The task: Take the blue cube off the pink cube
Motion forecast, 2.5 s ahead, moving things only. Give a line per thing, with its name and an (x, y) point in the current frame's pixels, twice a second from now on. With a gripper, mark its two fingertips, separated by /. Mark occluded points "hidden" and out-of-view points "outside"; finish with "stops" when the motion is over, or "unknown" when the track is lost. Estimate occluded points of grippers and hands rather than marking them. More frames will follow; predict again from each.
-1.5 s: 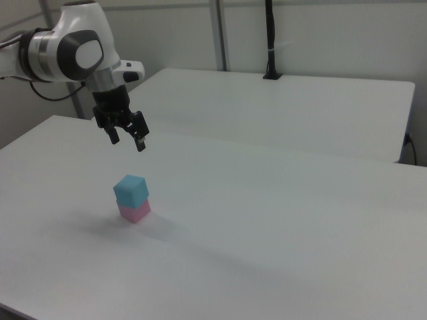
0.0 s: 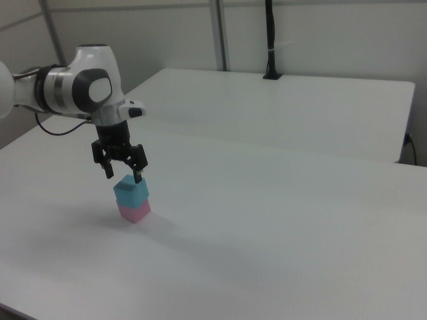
blue cube: (131, 191) (131, 191) (133, 190) (155, 172) (171, 172) (180, 173)
gripper: (137, 182)/(111, 178) (141, 189)/(115, 185) (136, 190)/(121, 188) (159, 169)/(145, 166) (177, 173)/(164, 169) (180, 155)/(158, 148)

